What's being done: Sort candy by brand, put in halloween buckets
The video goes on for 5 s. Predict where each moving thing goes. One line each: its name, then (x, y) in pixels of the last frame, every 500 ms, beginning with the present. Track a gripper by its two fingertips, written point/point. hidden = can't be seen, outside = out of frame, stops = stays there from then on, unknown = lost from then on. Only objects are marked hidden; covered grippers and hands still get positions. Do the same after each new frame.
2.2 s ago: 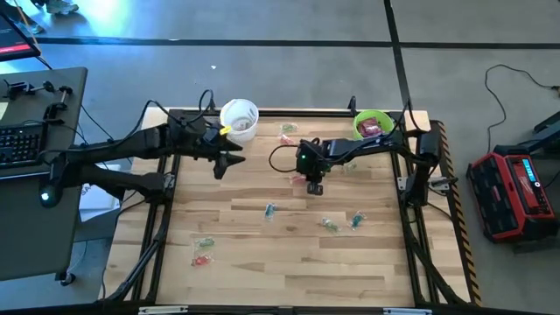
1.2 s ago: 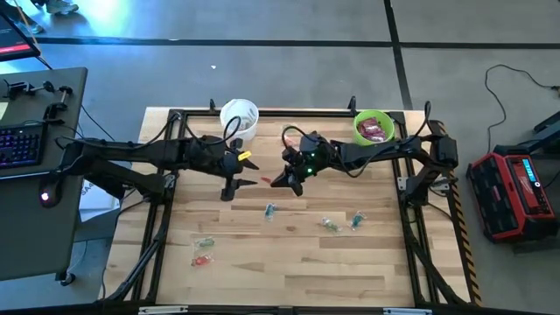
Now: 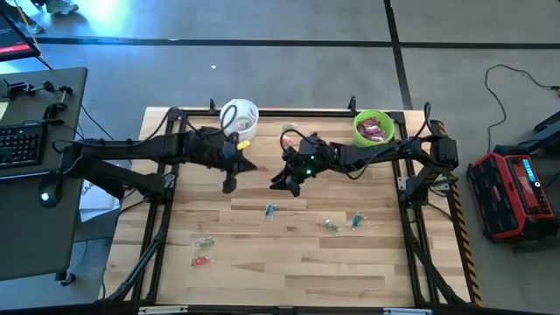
red wrapped candy: (262, 169) (254, 150) (246, 132) (242, 121) hidden hidden (242, 127) stops
robot's left gripper: (257, 167)/(257, 167) (233, 123)/(233, 123) (233, 117)/(233, 117) (236, 121)/(236, 121) (236, 120)/(239, 126) (239, 144)/(240, 151) (221, 194)/(222, 203) (200, 241)/(200, 250) (199, 262)/(201, 272) (192, 255)/(196, 269) (193, 259)/(196, 271)
robot's right gripper: (271, 187)/(272, 182) (271, 186)/(273, 180) (271, 185)/(273, 179) (271, 184)/(273, 178) (271, 184)/(273, 178) (271, 186)/(273, 179) (273, 189)/(274, 182) (276, 203)/(277, 194) stops

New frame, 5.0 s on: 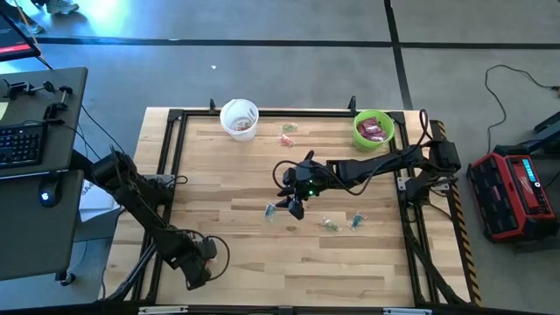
red wrapped candy: (205, 261) (208, 254) (225, 220) (236, 161) (241, 113) (241, 115) (242, 116) hidden hidden hidden hidden
robot's left gripper: (193, 259)/(196, 271) (196, 266)/(196, 266) (220, 233)/(220, 233) (236, 167)/(236, 167) (238, 125)/(238, 125) (235, 120)/(235, 120) (236, 126)/(237, 127) (245, 119)/(249, 123) (251, 108)/(255, 113) (249, 120)/(252, 125) (248, 125)/(251, 130)
robot's right gripper: (277, 205)/(278, 197) (278, 206)/(279, 197) (282, 198)/(283, 193) (284, 184)/(284, 184) (284, 181)/(284, 181) (285, 181)/(285, 181) (285, 174)/(285, 174) (285, 167)/(289, 162) (282, 155)/(286, 147) (288, 147)/(296, 139) (289, 150)/(295, 143)

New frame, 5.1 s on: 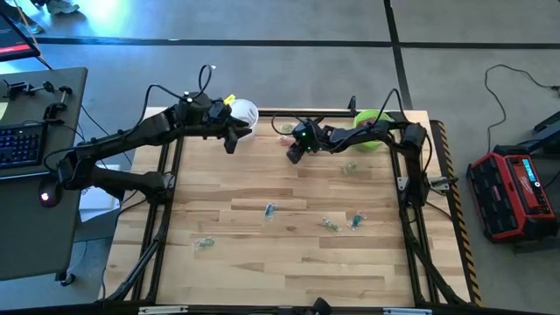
pink-red wrapped candy: (286, 140) hidden hidden hidden (282, 147) (262, 141) (242, 135) (240, 130) stops
robot's left gripper: (248, 125)/(251, 130) (242, 122)/(244, 125) (232, 121)/(233, 122) (232, 122)/(233, 124) (231, 124)/(232, 125) (225, 119)/(226, 120) (215, 115)/(216, 117) stops
robot's right gripper: (290, 149)/(296, 143) (290, 147)/(290, 147) (276, 150)/(280, 143) (279, 151)/(288, 143) (283, 150)/(283, 149) (255, 140)/(255, 140) (244, 120)/(244, 120) (242, 128)/(250, 123) (269, 162)/(269, 162) (276, 185)/(276, 185) (311, 202)/(311, 202)

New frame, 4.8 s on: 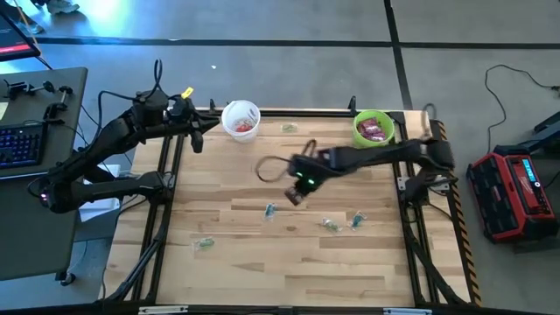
robot's right gripper: (295, 191)/(295, 191) (326, 222)/(326, 222) (339, 243)/(343, 237) (338, 239)/(344, 229) (341, 213)/(352, 207) (345, 175)/(357, 177) (347, 161)/(359, 165) (342, 166)/(353, 170) (344, 165)/(345, 165) (307, 149)/(307, 148) (270, 118)/(270, 118)

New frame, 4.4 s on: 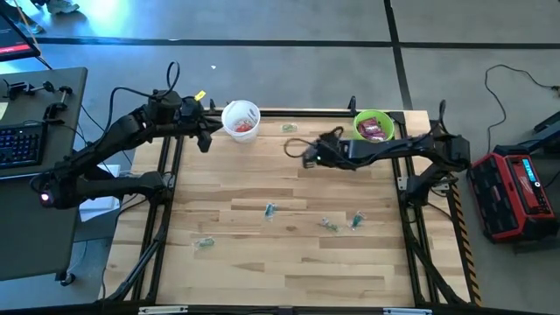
robot's left gripper: (221, 123)/(222, 124) (210, 119)/(211, 121) (207, 119)/(208, 120) (208, 119)/(209, 120) (210, 119)/(211, 120) (210, 119)/(211, 120) (219, 128)/(219, 129) (244, 156)/(245, 157) (260, 187)/(261, 188) (263, 203)/(269, 208) (267, 207)/(274, 211)
robot's right gripper: (320, 155)/(320, 155) (275, 121)/(275, 121) (241, 113)/(241, 113) (240, 117)/(246, 116) (249, 122)/(255, 119) (257, 149)/(257, 149) (275, 159)/(275, 159) (313, 174)/(313, 174) (326, 172)/(326, 172) stops

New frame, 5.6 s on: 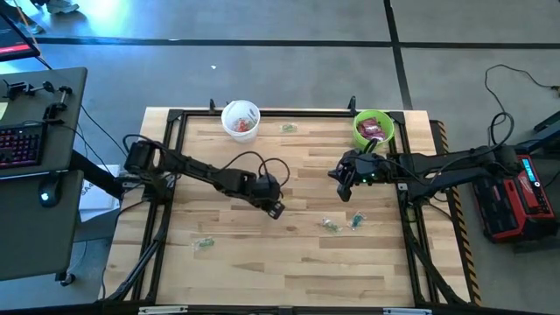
robot's left gripper: (273, 203)/(274, 203) (275, 165)/(275, 165) (257, 123)/(257, 123) (242, 114)/(242, 114) (240, 120)/(240, 120) (239, 120)/(241, 121) (241, 120)/(243, 121) (259, 149)/(259, 149) (246, 206)/(246, 206) (225, 233)/(225, 233) (205, 253)/(205, 258)
robot's right gripper: (329, 174)/(329, 174) (329, 172)/(329, 172) (331, 165)/(331, 165) stops

